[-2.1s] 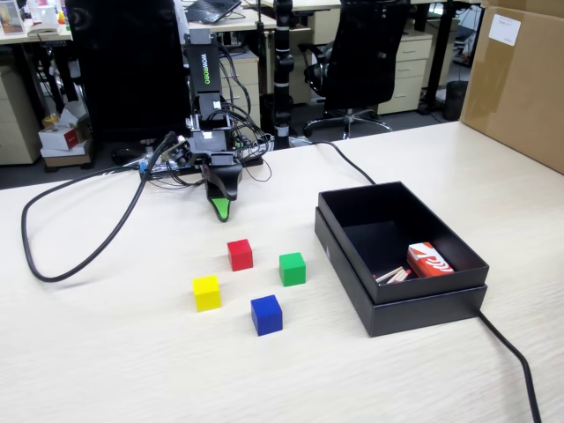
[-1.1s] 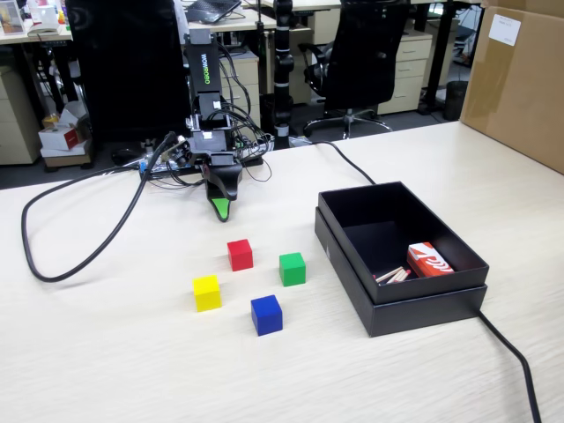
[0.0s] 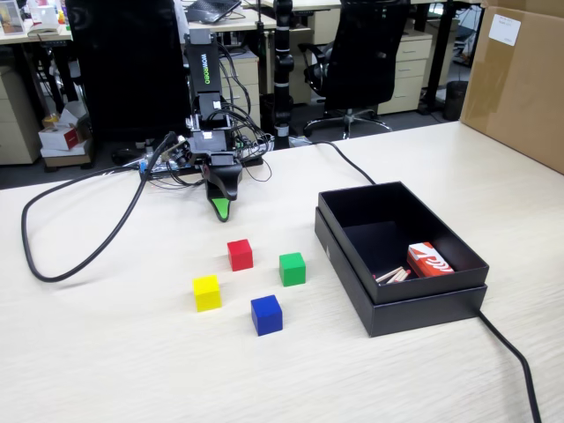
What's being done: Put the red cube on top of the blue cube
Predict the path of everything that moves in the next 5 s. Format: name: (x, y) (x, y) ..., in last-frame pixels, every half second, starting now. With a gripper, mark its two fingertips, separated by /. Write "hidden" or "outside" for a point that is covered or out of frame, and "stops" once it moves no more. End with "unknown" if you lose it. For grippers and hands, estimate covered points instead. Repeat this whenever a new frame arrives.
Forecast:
red cube: (240, 255) (240, 255) (240, 255) (240, 257) (241, 258) (239, 250) (238, 245) (244, 248) (251, 252) (259, 289) (266, 268)
black robot gripper: (223, 220)/(233, 199) (230, 220)/(240, 208) (236, 222)/(245, 219) (237, 235)/(243, 237) (238, 247)/(242, 254) (238, 251)/(241, 264) (237, 246)/(239, 258) (242, 249)/(245, 263) (248, 253)/(250, 268) (256, 290)/(258, 307) (264, 269)/(265, 286)

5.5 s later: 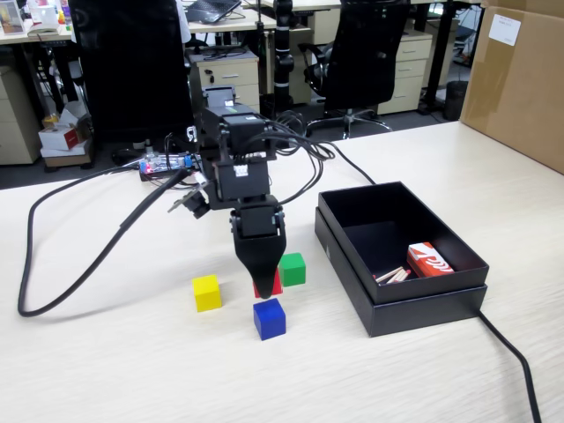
red cube: (267, 279) (271, 293) (272, 305) stops
black robot gripper: (264, 280)/(265, 298) (268, 293)/(270, 312) (264, 299)/(264, 321) (254, 229)/(254, 222) (247, 226)/(249, 214) (240, 222)/(244, 206) (235, 220)/(241, 201) (234, 220)/(240, 199) stops

